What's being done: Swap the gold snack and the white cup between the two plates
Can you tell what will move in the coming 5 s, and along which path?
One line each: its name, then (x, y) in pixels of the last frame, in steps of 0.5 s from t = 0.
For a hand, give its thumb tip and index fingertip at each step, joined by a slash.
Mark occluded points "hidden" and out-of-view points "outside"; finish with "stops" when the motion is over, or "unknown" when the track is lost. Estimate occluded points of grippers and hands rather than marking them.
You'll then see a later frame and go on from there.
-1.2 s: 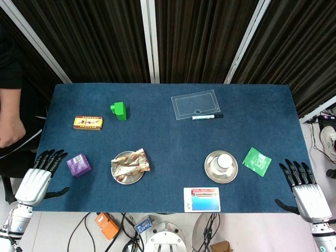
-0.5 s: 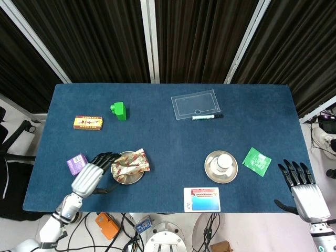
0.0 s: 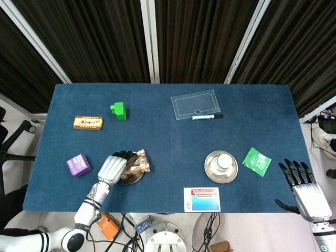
gold snack packet: (131, 164) (142, 155) (166, 140) (170, 140) stops
white cup: (222, 164) (222, 164) (222, 164) (222, 164) (222, 164) (222, 164) (203, 169) (180, 175) (171, 178) stops
left robot hand: (130, 177)/(136, 154) (142, 164)/(144, 146) (162, 151)/(170, 131) (172, 156)/(181, 128) (127, 163)/(134, 131) (111, 167)/(115, 134) (103, 168)/(105, 134) (95, 167)/(95, 132) (92, 166)/(91, 131) (88, 163)/(87, 128) (87, 162)/(85, 127)
right robot hand: (275, 200)/(279, 163) (276, 199)/(280, 163) (276, 197)/(279, 160) (273, 194)/(277, 157) (244, 182)/(237, 148) (227, 173)/(219, 150) (208, 176)/(198, 157) (186, 182)/(175, 164) (181, 191)/(163, 160) (181, 159)/(173, 123) (171, 149)/(163, 123)

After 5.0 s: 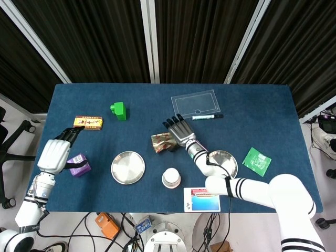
gold snack packet: (170, 140) (173, 139) (203, 140) (219, 157) stops
white cup: (171, 178) (171, 178) (171, 178) (171, 178) (171, 178) (171, 178) (171, 178) (172, 177) (159, 167) (132, 159) (121, 165)
left robot hand: (87, 162)/(85, 127) (87, 162)/(84, 127) (87, 165)/(86, 130) (91, 171)/(93, 136) (101, 177)/(105, 142) (138, 195)/(151, 160) (166, 196)/(178, 165) (168, 188)/(179, 165) (155, 175)/(162, 156) (129, 168)/(134, 149) (119, 176)/(125, 148)
right robot hand: (171, 149)/(163, 123) (176, 146)/(170, 128) (208, 148)/(200, 128) (225, 168)/(213, 142) (228, 180)/(224, 145) (262, 183)/(272, 145) (266, 185)/(275, 146) (265, 185)/(274, 147) (265, 186)/(273, 148) stops

